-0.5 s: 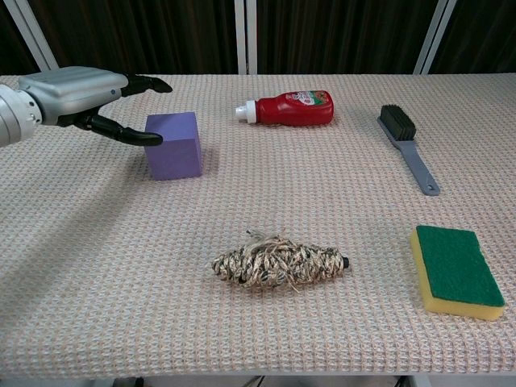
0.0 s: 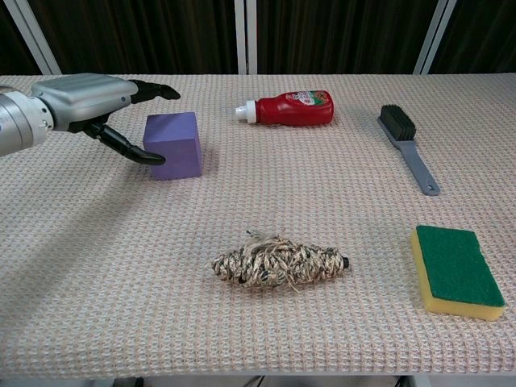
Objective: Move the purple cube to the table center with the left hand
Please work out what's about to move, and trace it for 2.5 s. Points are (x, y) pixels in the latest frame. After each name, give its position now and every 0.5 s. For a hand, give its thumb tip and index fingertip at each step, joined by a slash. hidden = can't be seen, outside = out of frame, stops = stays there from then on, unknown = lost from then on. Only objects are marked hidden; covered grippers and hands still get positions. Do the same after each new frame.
purple cube: (173, 145) (173, 145) (177, 126) (267, 110) (325, 148) (327, 145)
left robot hand: (164, 160)/(179, 97) (161, 172)/(190, 103) (164, 149)/(190, 94) (252, 132)/(280, 76) (309, 168)/(334, 115) (332, 155)/(347, 85)

